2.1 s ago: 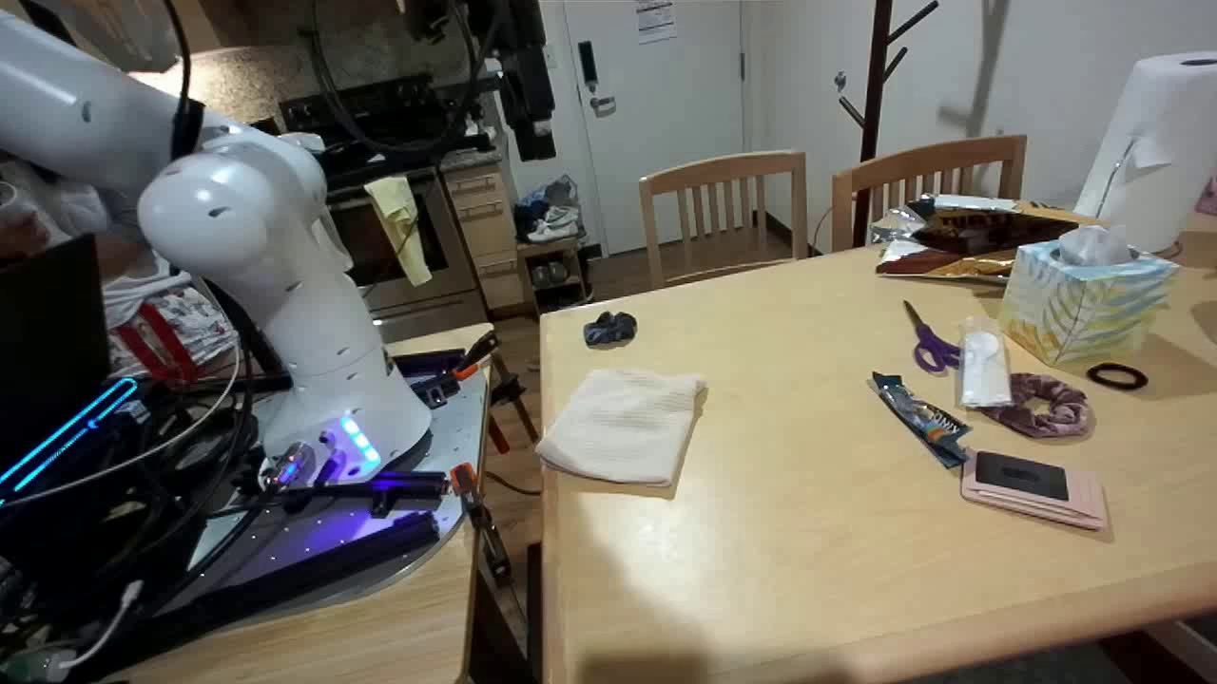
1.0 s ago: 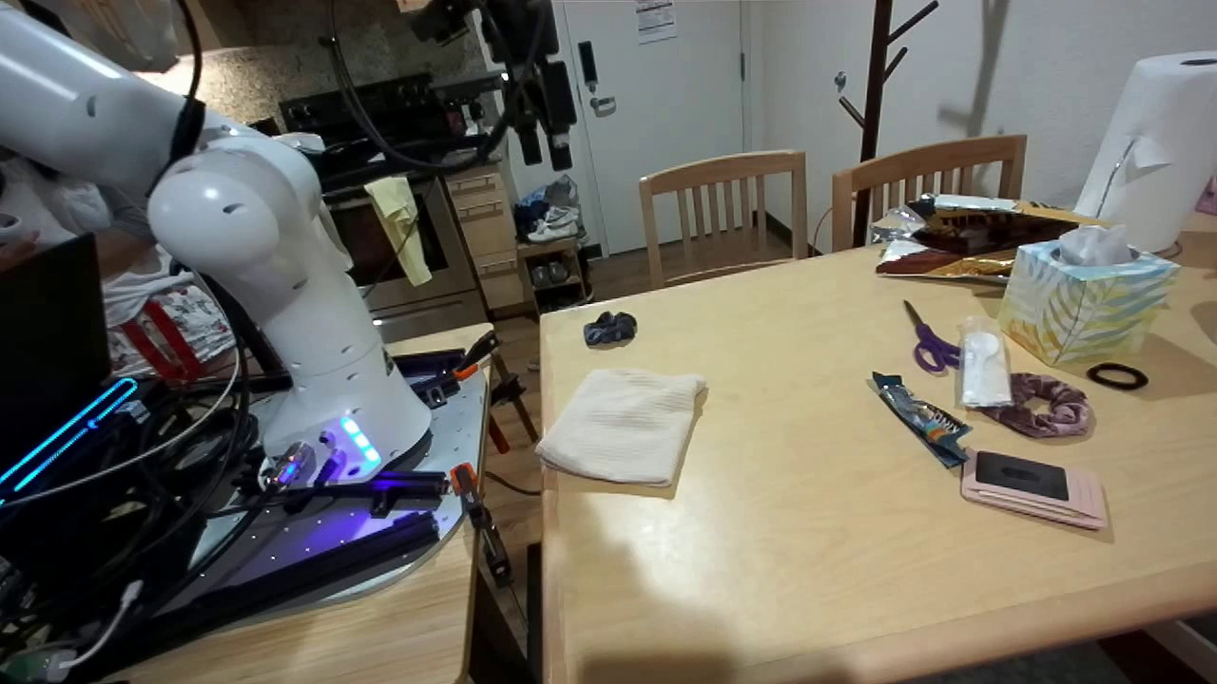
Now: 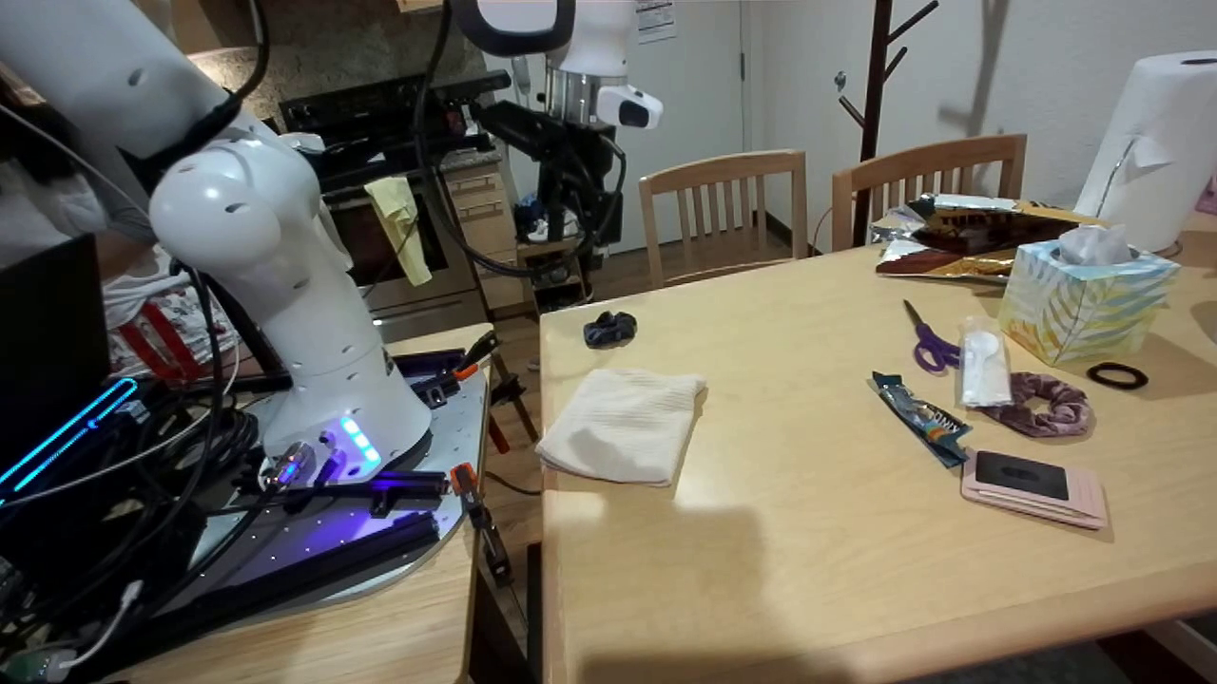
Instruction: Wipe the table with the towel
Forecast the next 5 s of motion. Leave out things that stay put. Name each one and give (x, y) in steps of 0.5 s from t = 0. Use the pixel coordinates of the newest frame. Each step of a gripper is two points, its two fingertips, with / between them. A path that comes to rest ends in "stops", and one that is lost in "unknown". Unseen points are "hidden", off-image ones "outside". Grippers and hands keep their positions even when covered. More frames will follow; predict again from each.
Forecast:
gripper: (591, 269)/(557, 244) (613, 307)/(581, 279) (630, 310)/(592, 290) (647, 327)/(606, 311) (649, 356)/(612, 328) (635, 392)/(600, 360) (642, 407)/(605, 377) (651, 404)/(610, 378) (662, 417)/(617, 392) (663, 426)/(632, 401) (658, 418)/(646, 407)

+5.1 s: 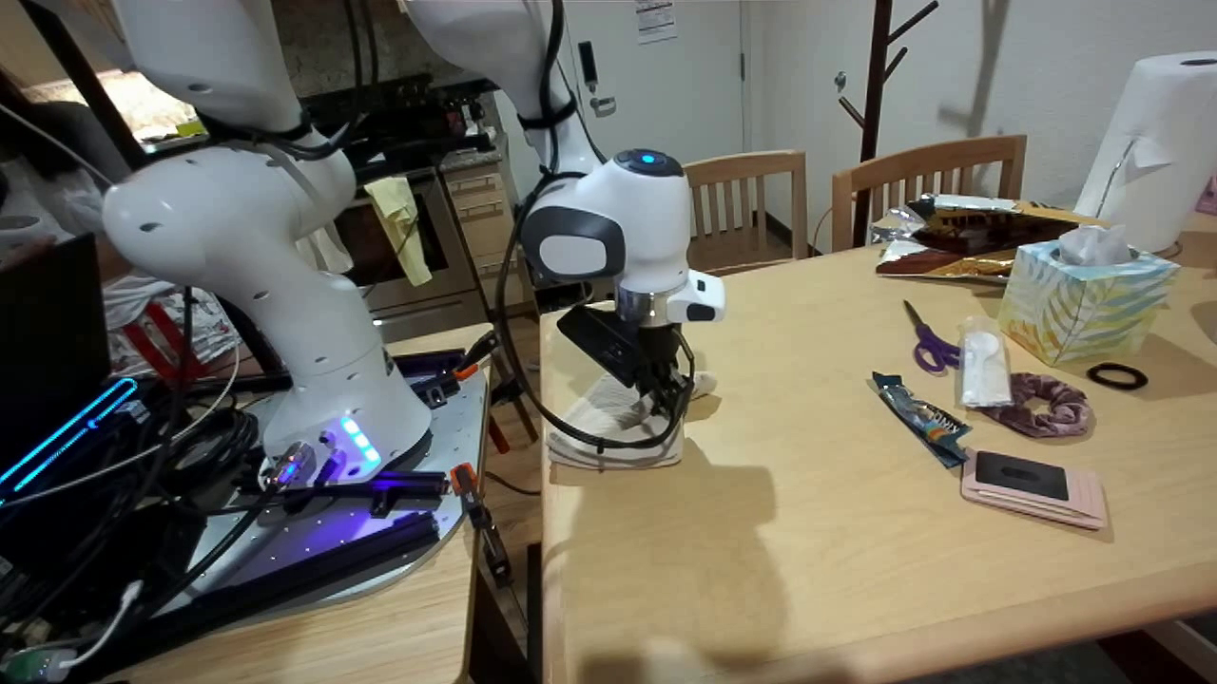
cream folded towel: (626, 418) (646, 408) (684, 389) (726, 359) (746, 315) (755, 278) (738, 272) (744, 274) (745, 275) (750, 276) (786, 290)
gripper: (657, 416)/(648, 408) (665, 390)/(658, 385) (704, 361)/(696, 357) (742, 329)/(734, 326) (776, 270)/(767, 268) (776, 246)/(766, 244) (760, 244)/(750, 241) (759, 245)/(749, 242) (758, 246)/(748, 243) (762, 246)/(752, 243) (794, 251)/(784, 250)

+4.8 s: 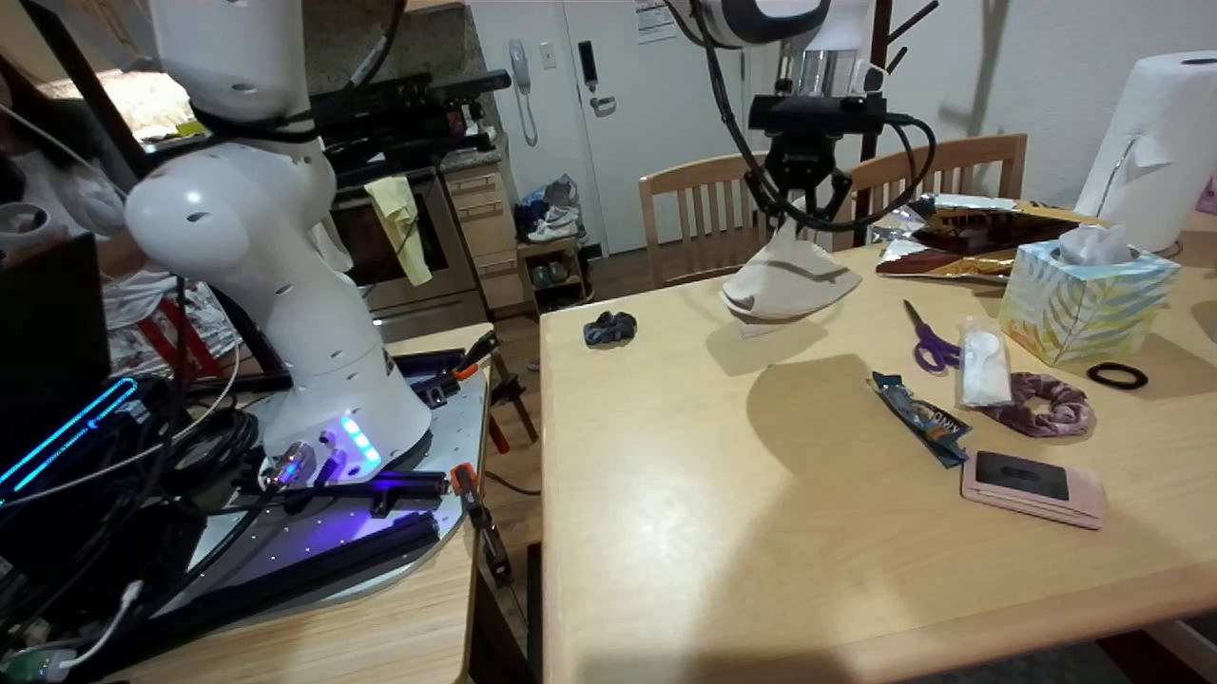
cream folded towel: (787, 281) (785, 302) (787, 302) (784, 323) (780, 324) (777, 320) (784, 327) (801, 352) (828, 392) (834, 400) (816, 369)
blue snack bar wrapper: (920, 418) (920, 418) (920, 418) (920, 418) (920, 418) (920, 418) (920, 418) (923, 419) (934, 428) stops
gripper: (790, 245)/(780, 244) (788, 261)/(779, 260) (801, 264)/(793, 261) (805, 296)/(797, 293) (799, 312)/(792, 309) (792, 313)/(785, 311) (805, 319)/(797, 317) (820, 342)/(812, 340) (859, 389)/(850, 386) (868, 400)/(858, 397) (836, 357)/(827, 355)

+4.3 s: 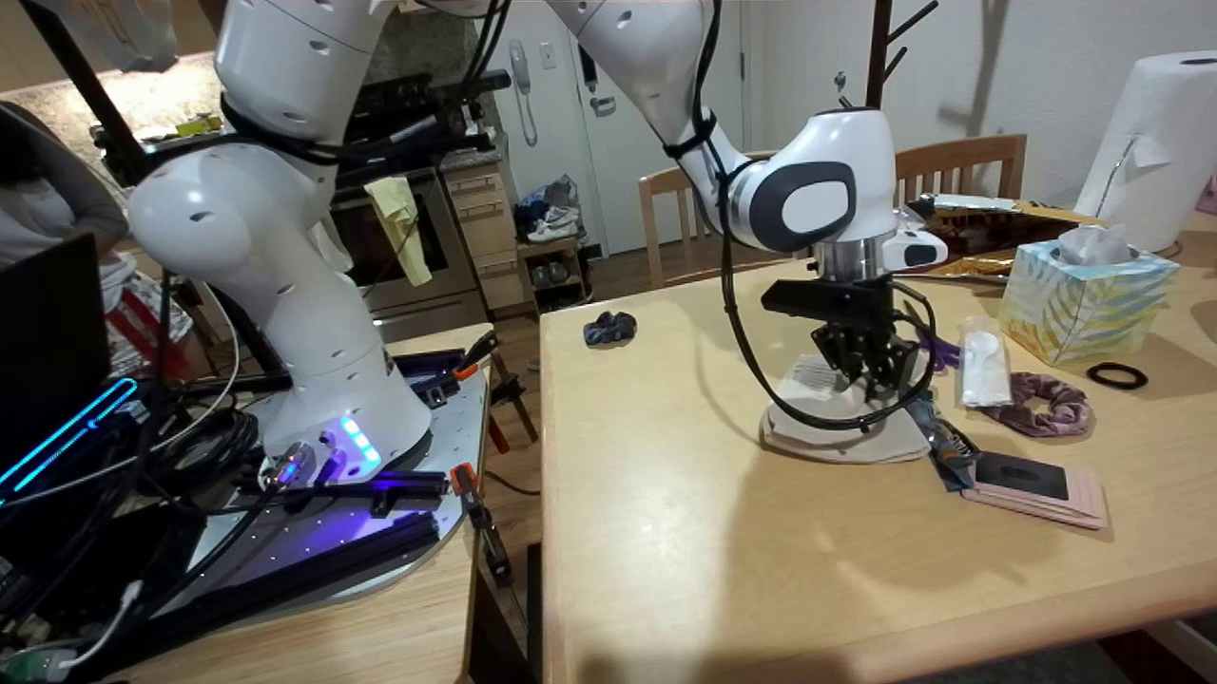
cream folded towel: (842, 414) (824, 383) (806, 352) (789, 323) (785, 321) (784, 328) (778, 355) (771, 388) (763, 421) (756, 428) (740, 395)
gripper: (869, 403)/(859, 400) (855, 381)/(846, 379) (817, 336)/(809, 335) (797, 312)/(789, 312) (794, 309)/(786, 308) (797, 318)/(790, 316) (801, 348)/(794, 345) (799, 381)/(792, 376) (795, 424)/(789, 418) (786, 431)/(780, 425) (765, 386)/(758, 382)

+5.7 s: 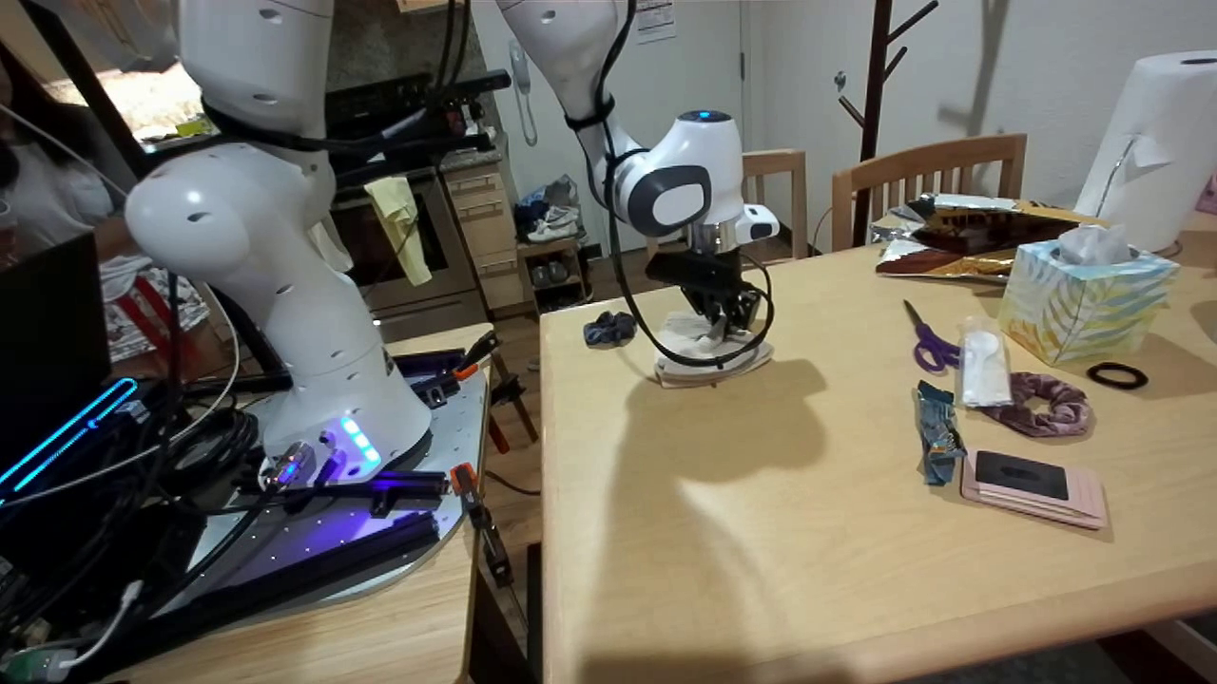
cream folded towel: (711, 350) (704, 349) (697, 348) (682, 381) (666, 420) (651, 455) (654, 444) (657, 433) stops
gripper: (725, 338)/(718, 336) (721, 335)/(715, 333) (720, 339)/(714, 336) (713, 371)/(708, 367) (697, 417)/(693, 411) (685, 453)/(682, 446) (686, 457)/(683, 449) (694, 440)/(689, 431) (693, 422)/(672, 393) (707, 404)/(672, 365) (716, 348)/(675, 320)

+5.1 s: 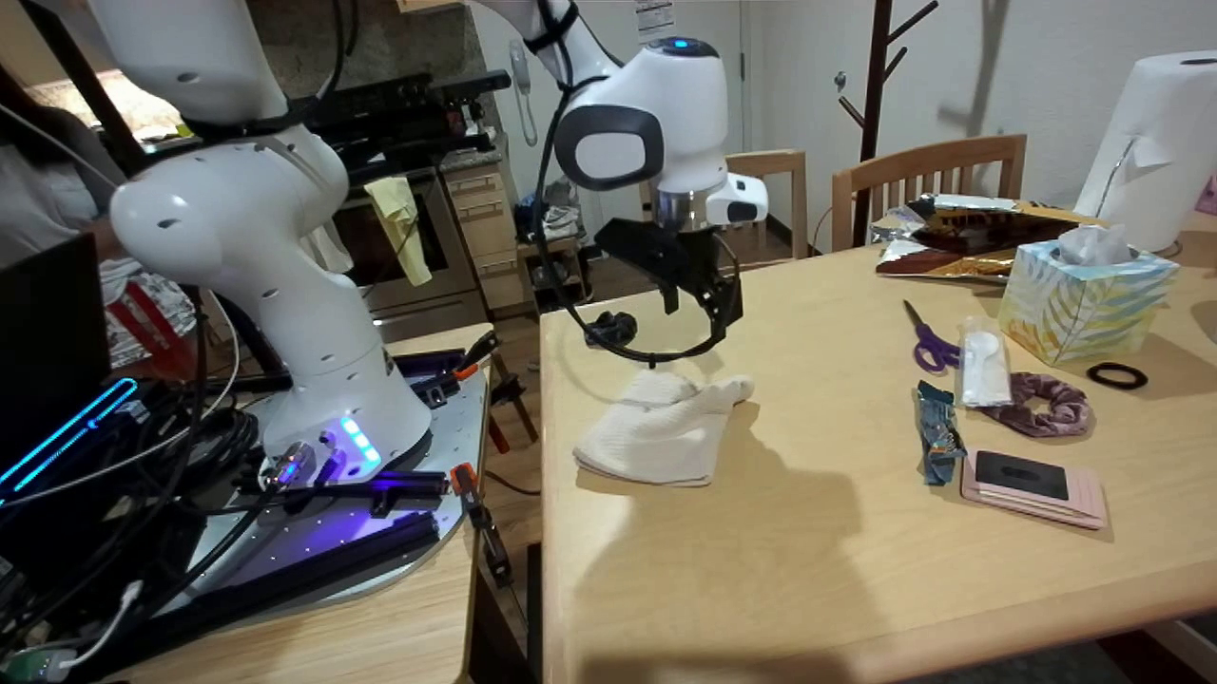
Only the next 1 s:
gripper: (716, 339)/(673, 312) (721, 271)/(670, 262) (721, 263)/(680, 248)

